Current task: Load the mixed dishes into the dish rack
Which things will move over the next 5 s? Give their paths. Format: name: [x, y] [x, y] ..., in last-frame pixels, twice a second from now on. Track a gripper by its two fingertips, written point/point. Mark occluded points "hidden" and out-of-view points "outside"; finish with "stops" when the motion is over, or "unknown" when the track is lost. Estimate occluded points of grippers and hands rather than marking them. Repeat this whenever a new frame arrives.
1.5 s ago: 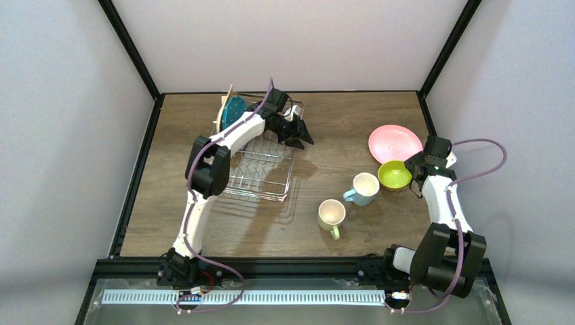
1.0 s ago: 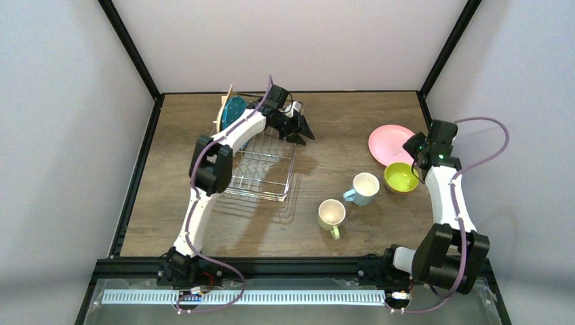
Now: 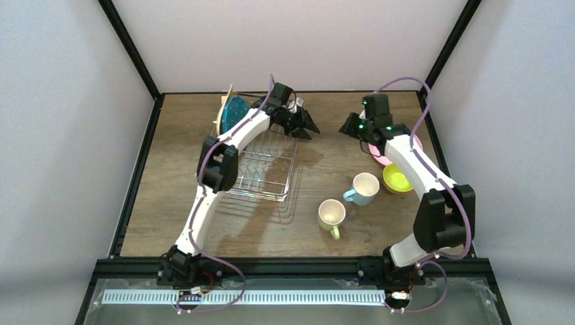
left gripper: [320, 133]/[312, 139] [319, 133]/[311, 140] [318, 134]/[310, 140] [313, 135]/[305, 141] [307, 135]/[299, 142] [298, 135]/[291, 142] [290, 135]/[282, 142] [283, 135]/[276, 142] [283, 129]/[275, 136] [289, 124]/[282, 132] [299, 122]/[292, 129]
right gripper: [339, 130]/[344, 134] [315, 137]/[320, 141] [292, 143]/[296, 148] [287, 147]/[292, 152] [287, 150]/[292, 154] [287, 151]/[292, 155] [287, 149]/[293, 154] [290, 145]/[296, 150] [295, 140]/[300, 144] [315, 127]/[320, 132] [347, 110]/[351, 115]

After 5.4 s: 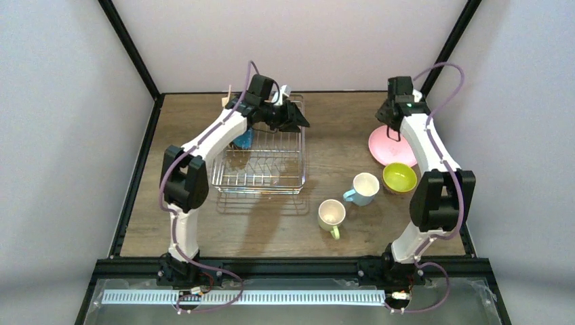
pink plate: [395, 145] [395, 145] [395, 145] [395, 145] [394, 144] [393, 141] [391, 132] [385, 129] [369, 120] [356, 113] [353, 116]
left gripper: [310, 126]/[302, 132] [321, 134]/[312, 137] [325, 140]/[316, 143] [328, 140]/[319, 143] [330, 139]/[321, 141] [329, 141]/[320, 143] [329, 140]/[320, 142] [333, 133]/[324, 136] [333, 132]/[324, 136] [332, 130]/[324, 135] [332, 123]/[324, 129]
right gripper: [376, 116]/[380, 121] [401, 134]/[405, 141] [405, 142]/[411, 151] [405, 144]/[411, 155] [405, 142]/[410, 153] [405, 138]/[409, 147] [404, 135]/[407, 143] [400, 134]/[403, 142] [389, 127]/[389, 136] [378, 123]/[375, 130] [377, 127]/[373, 133]

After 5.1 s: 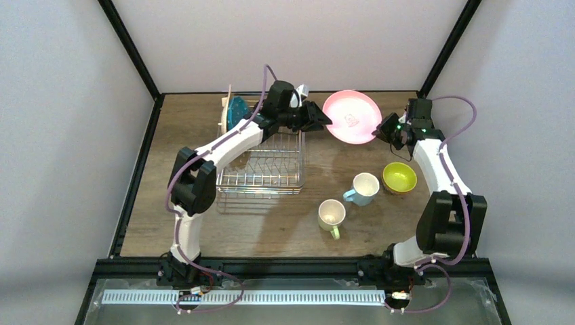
pink plate: [352, 117] [344, 118] [340, 123] [338, 122] [331, 115] [318, 106] [305, 97] [291, 96] [274, 107] [257, 118] hidden
left gripper: [332, 122]/[324, 128] [333, 121]/[322, 127] [331, 120]/[323, 124] [326, 121]/[323, 124] [318, 115]/[316, 118] [306, 108]/[304, 112] [293, 100]/[291, 105] [281, 100]/[279, 104] [271, 111]/[267, 114] [260, 123]/[255, 123] [258, 122]/[253, 122]
right gripper: [376, 127]/[372, 134] [368, 132]/[365, 135] [362, 138]/[359, 140] [359, 138]/[360, 143] [355, 139]/[361, 147] [356, 140]/[362, 148] stops

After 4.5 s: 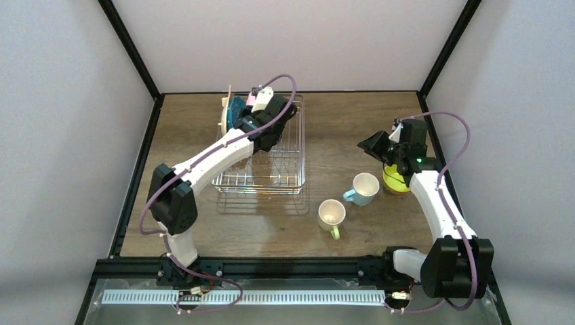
left gripper: [260, 123]/[255, 123] [258, 122]/[253, 122] [256, 122]/[252, 122] [255, 121]/[250, 121] [254, 122]/[249, 122] [254, 123]/[249, 123] [255, 124]/[251, 124] [257, 125]/[251, 125] [259, 125]/[248, 125] [264, 119]/[251, 119] [281, 118]/[271, 120]

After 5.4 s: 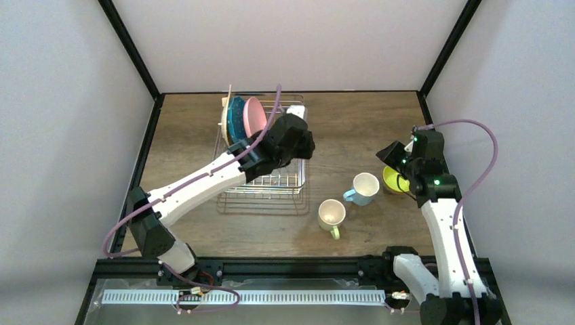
lime green bowl: [400, 178] [400, 178] [400, 178] [400, 178] [400, 178] [400, 178] [400, 178] [400, 178] [401, 177] [400, 174] [390, 161]
red patterned bowl: hidden hidden hidden hidden hidden hidden hidden hidden [401, 179] [399, 177] [389, 163]
left gripper: [314, 146]/[310, 157] [334, 169]/[328, 177] [340, 171]/[334, 177] [338, 166]/[331, 172] [332, 154]/[324, 161] stops
right gripper: [376, 154]/[382, 161] [378, 178]/[384, 184] [376, 182]/[383, 188] [378, 178]/[384, 184] [382, 162]/[388, 169] [383, 156]/[388, 165] [383, 155]/[387, 165] [381, 155]/[387, 166] [383, 160]/[388, 167] [382, 160]/[387, 166] [372, 148]/[377, 153]

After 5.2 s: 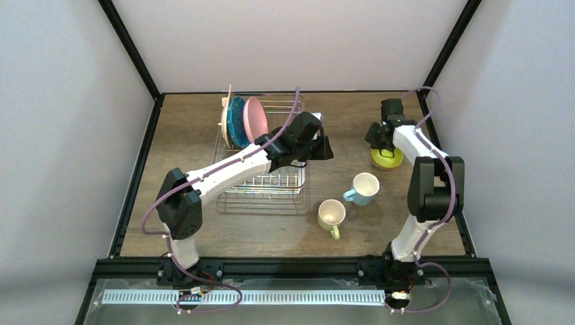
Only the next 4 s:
lime green bowl: [386, 155] [377, 148] [371, 141] [370, 134] [334, 113] [293, 105] [273, 110] [267, 117] [268, 121]
red patterned bowl: [385, 158] [376, 150] [371, 146] stops
left gripper: [333, 156]/[325, 160] [333, 156]/[325, 159] [333, 154]/[325, 157] [332, 150]/[323, 154] [318, 134]/[310, 140] [302, 127]/[295, 135] [295, 126]/[288, 135] stops
right gripper: [368, 143]/[373, 148] [359, 135]/[364, 140] [354, 127]/[359, 132] [354, 119]/[359, 125] [327, 104]/[331, 108] [291, 98]/[295, 101] [273, 103]/[277, 106] [268, 109]/[272, 112] [270, 112]/[273, 116]

